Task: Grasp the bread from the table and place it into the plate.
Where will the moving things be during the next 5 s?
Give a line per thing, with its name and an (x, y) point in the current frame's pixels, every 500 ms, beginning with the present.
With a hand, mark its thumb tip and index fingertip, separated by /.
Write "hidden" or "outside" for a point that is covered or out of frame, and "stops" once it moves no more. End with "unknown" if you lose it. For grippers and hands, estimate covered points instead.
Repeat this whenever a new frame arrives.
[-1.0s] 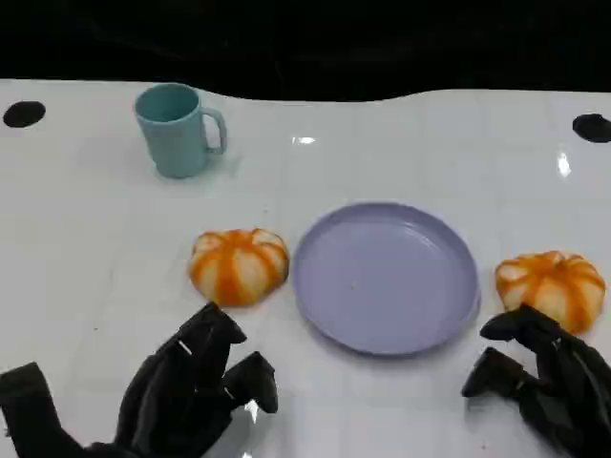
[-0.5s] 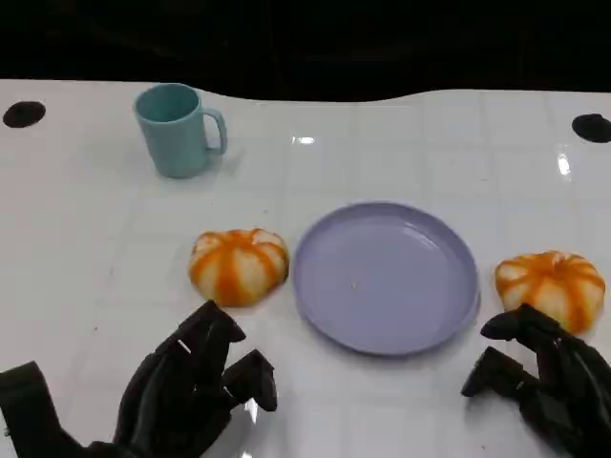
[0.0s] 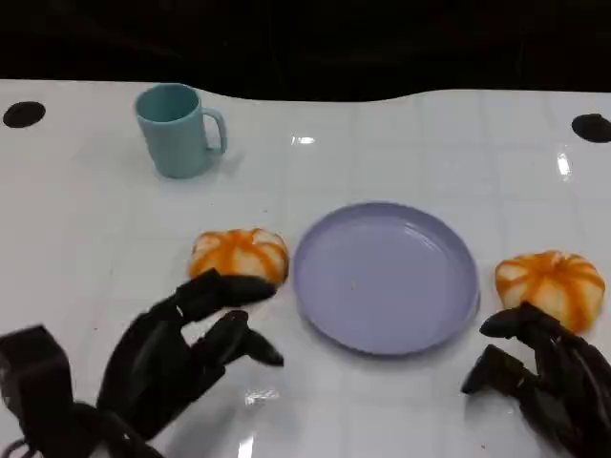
orange striped bread roll: (239, 267) (239, 267) (239, 267) (239, 267) (239, 267) (239, 264) (233, 261) (216, 247) (233, 227) (278, 210) (331, 209)
left robot hand: (282, 363)/(274, 289) (260, 343)/(277, 249) (239, 330)/(270, 230) (235, 319)/(264, 230) (236, 305)/(260, 236) (233, 294)/(255, 239) (227, 289)/(249, 236) (213, 278)/(229, 224) (240, 261)/(240, 203) (287, 248)/(285, 184) (334, 247)/(342, 182)

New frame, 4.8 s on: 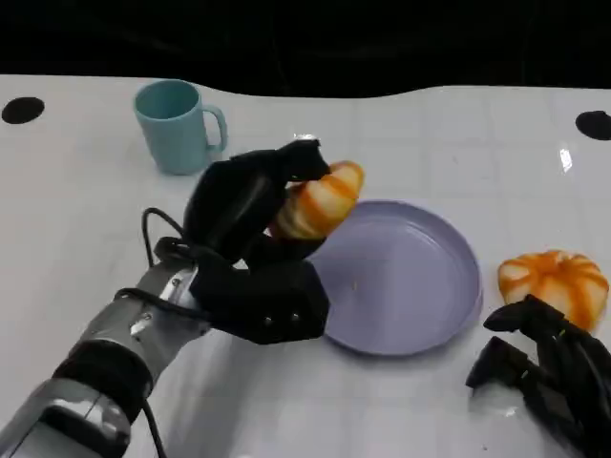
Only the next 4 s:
orange striped bread roll: (316, 201) (354, 220) (384, 236) (394, 257) (413, 304) stops
left robot hand: (323, 240)/(326, 174) (351, 256)/(367, 193) (373, 269)/(400, 211) (371, 271)/(404, 214) (363, 269)/(406, 189) (351, 260)/(392, 174) (324, 258)/(361, 174) (314, 308)/(302, 234) (283, 375)/(250, 306)

